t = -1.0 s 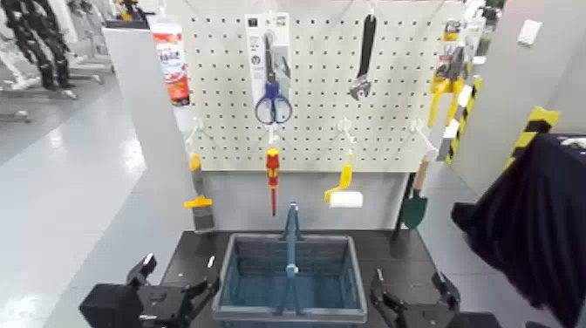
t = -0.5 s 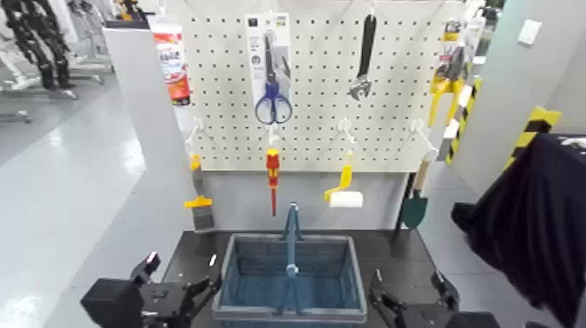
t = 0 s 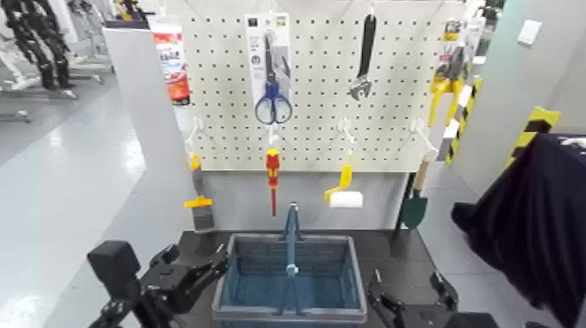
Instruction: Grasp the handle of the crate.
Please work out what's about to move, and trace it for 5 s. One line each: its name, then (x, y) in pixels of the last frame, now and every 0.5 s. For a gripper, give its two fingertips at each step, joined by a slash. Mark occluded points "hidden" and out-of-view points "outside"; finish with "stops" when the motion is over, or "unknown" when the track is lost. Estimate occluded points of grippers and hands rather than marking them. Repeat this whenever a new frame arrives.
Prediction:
blue-gray plastic crate with handle: (290, 278) (290, 278) (290, 278) (290, 278) (290, 278) (290, 278) (290, 278) (290, 278) (291, 278) (298, 275) (304, 283)
robot's left gripper: (177, 251)/(224, 251) (212, 244)/(243, 233) (247, 252)/(260, 229) (270, 254)/(274, 223) (284, 253)/(286, 220) (294, 250)/(296, 216) (305, 245)/(306, 217) (309, 236)/(309, 230) (312, 235)/(312, 234) (318, 230)/(318, 229) (328, 232)/(328, 231)

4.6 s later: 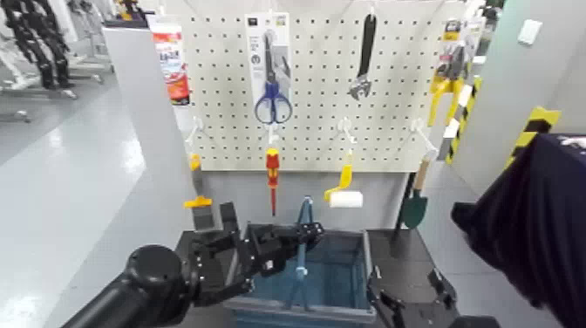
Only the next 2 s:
blue-gray plastic crate with handle: (300, 274) (305, 285) (309, 295) (307, 305) (309, 307)
robot's left gripper: (320, 230)/(320, 229) (330, 234)/(329, 233) (332, 255)/(332, 254) (337, 262)/(337, 261) (338, 265)/(338, 263)

